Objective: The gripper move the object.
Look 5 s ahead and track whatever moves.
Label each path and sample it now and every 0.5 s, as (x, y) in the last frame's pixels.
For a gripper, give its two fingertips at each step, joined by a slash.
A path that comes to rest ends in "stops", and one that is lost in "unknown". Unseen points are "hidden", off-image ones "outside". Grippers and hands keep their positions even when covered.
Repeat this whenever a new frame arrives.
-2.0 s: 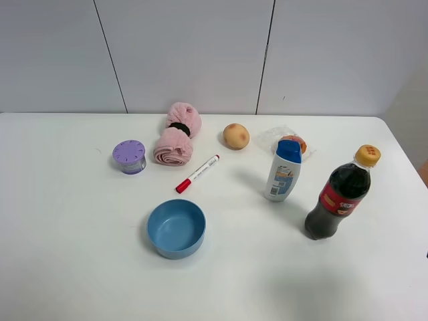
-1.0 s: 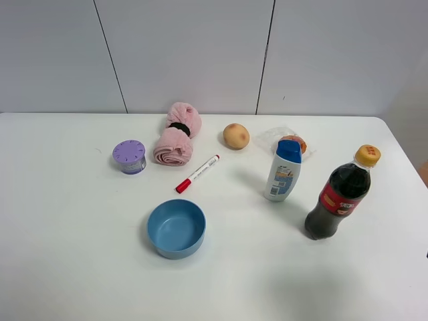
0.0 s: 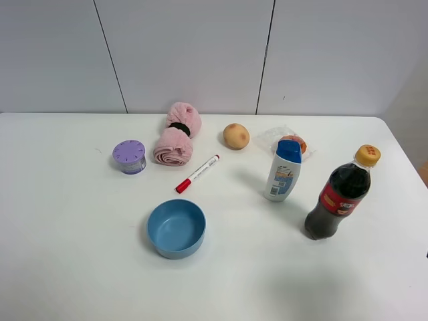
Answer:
black robot gripper: outside outside outside outside outside (0, 120)/(26, 120) (18, 102)/(68, 102) (71, 90)/(124, 93) (111, 96)/(158, 100) (138, 105)/(181, 112) (147, 120)/(186, 126)

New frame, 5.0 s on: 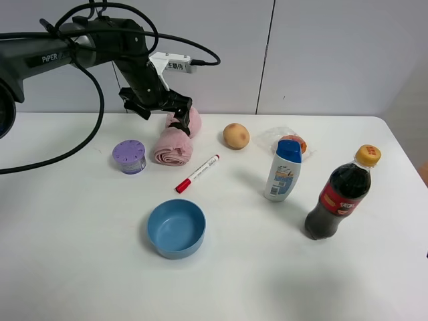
rolled pink towel with black band: (178, 134) (178, 134) (178, 134) (176, 134) (173, 126) (161, 103) (106, 91) (76, 136) (45, 182) (38, 211) (47, 219)
black robot gripper: (146, 119)/(185, 126) (154, 127)/(190, 134) (158, 133)/(193, 140) (166, 136)/(187, 140) (165, 127)/(184, 131) (154, 105)/(175, 109) (100, 94)/(124, 96) (69, 137)/(94, 139) (38, 180)/(64, 183) (32, 209)/(57, 212) (30, 217)/(64, 222)

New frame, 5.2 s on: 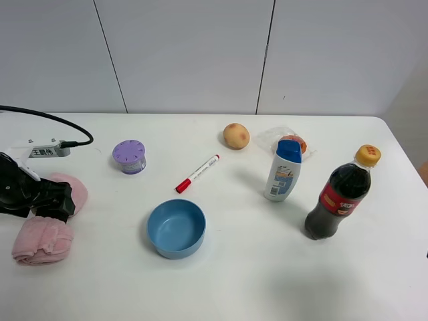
black robot gripper: (25, 217)/(66, 223) (24, 220)/(66, 223) (12, 204)/(50, 206) (0, 191)/(23, 193) outside outside outside outside outside outside outside

